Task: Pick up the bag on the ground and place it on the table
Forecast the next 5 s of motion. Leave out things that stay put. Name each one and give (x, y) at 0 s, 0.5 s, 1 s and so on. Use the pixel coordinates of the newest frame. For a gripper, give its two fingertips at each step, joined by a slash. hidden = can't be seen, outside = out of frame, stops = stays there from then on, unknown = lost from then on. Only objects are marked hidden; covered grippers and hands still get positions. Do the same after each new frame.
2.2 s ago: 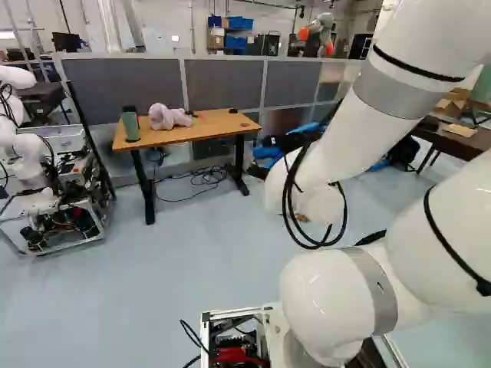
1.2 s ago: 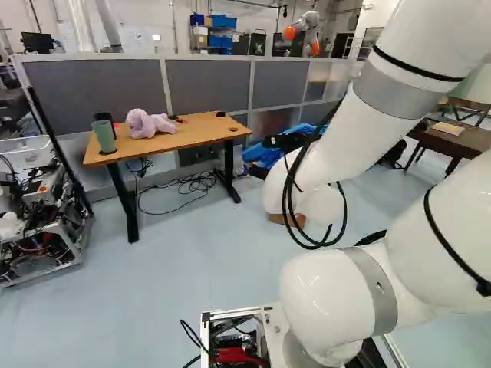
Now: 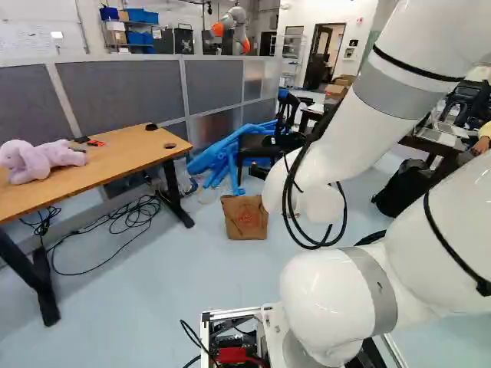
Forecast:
brown paper bag: (245, 218) (243, 228) (244, 240) (245, 253) (246, 265) (246, 274) stops
robot's right gripper: (254, 165)/(287, 164) (254, 165)/(287, 164) (254, 165)/(287, 164) (254, 165)/(287, 164) (254, 165)/(287, 164) (253, 163)/(286, 162) (250, 161)/(282, 160) (241, 163)/(271, 160) (232, 168)/(260, 164) (223, 177)/(250, 171) (213, 188)/(239, 179)

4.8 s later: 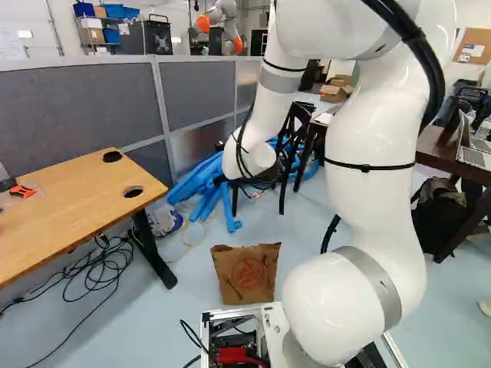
robot's right gripper: (217, 183)/(243, 176) (212, 195)/(237, 185) (216, 211)/(238, 196) (225, 228)/(240, 208) (234, 242)/(243, 219) (239, 244)/(248, 222) (239, 247)/(248, 226) (238, 249)/(247, 229) (237, 251)/(246, 232) (234, 255)/(243, 235) (234, 260)/(240, 239)

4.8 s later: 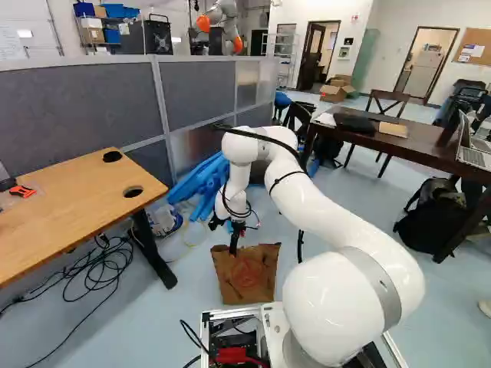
brown paper bag: (246, 274) (246, 274) (246, 274) (246, 273) (245, 270) (244, 267) (243, 262) (243, 258) stops
robot's right gripper: (233, 258)/(242, 238) (236, 263)/(238, 241) (239, 266)/(235, 245) (239, 267)/(234, 248) (237, 262)/(236, 257) (237, 260)/(236, 258) (237, 256)/(237, 255) (237, 253)/(236, 252) stops

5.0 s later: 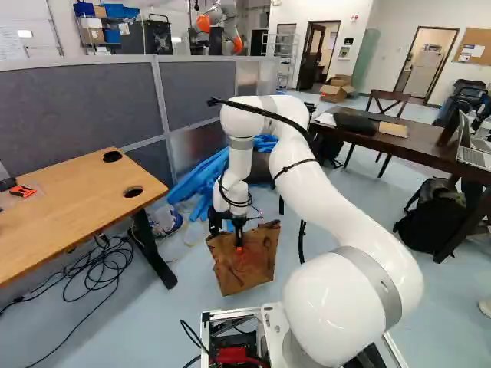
brown paper bag: (245, 258) (250, 257) (255, 256) (256, 253) (257, 249) (257, 246) (257, 242) (256, 239) (254, 234) (250, 232) (247, 230)
robot's right gripper: (238, 252)/(238, 250) (244, 252)/(244, 251) (247, 249)/(247, 247) (247, 244)/(247, 242) (247, 238)/(248, 237) (248, 233)/(249, 232) (250, 228)/(251, 227) (251, 223)/(253, 222) (253, 214)/(255, 214) (254, 210)/(255, 210) (254, 207)/(256, 207)

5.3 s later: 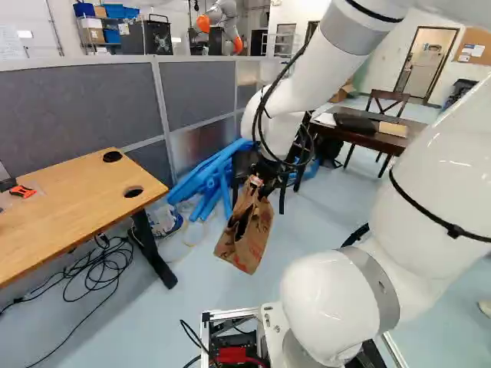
brown paper bag: (246, 228) (247, 220) (246, 211) (246, 205) (245, 199) (246, 196) (249, 196) (253, 194) (253, 190) stops
robot's right gripper: (255, 202)/(256, 203) (255, 194)/(257, 196) (256, 186)/(257, 187) (259, 178)/(260, 179) (256, 170)/(257, 171) (255, 167)/(257, 168) (260, 164)/(262, 165) (265, 158)/(267, 159) (266, 152)/(269, 152) stops

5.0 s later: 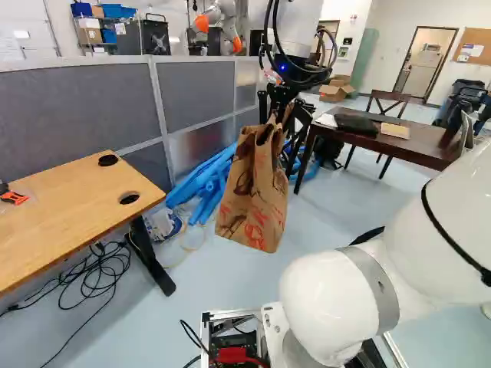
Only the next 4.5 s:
brown paper bag: (252, 187) (254, 187) (252, 186) (252, 186) (252, 186) (251, 186) (252, 187) (251, 184) (250, 177) (250, 161)
robot's right gripper: (266, 152)/(269, 152) (266, 152)/(269, 152) (266, 152)/(269, 152) (266, 152)/(269, 152) (266, 152)/(269, 152) (266, 152)/(269, 152) (266, 152)/(269, 152) (266, 150)/(268, 151) (264, 147)/(266, 148) (263, 132)/(265, 133)

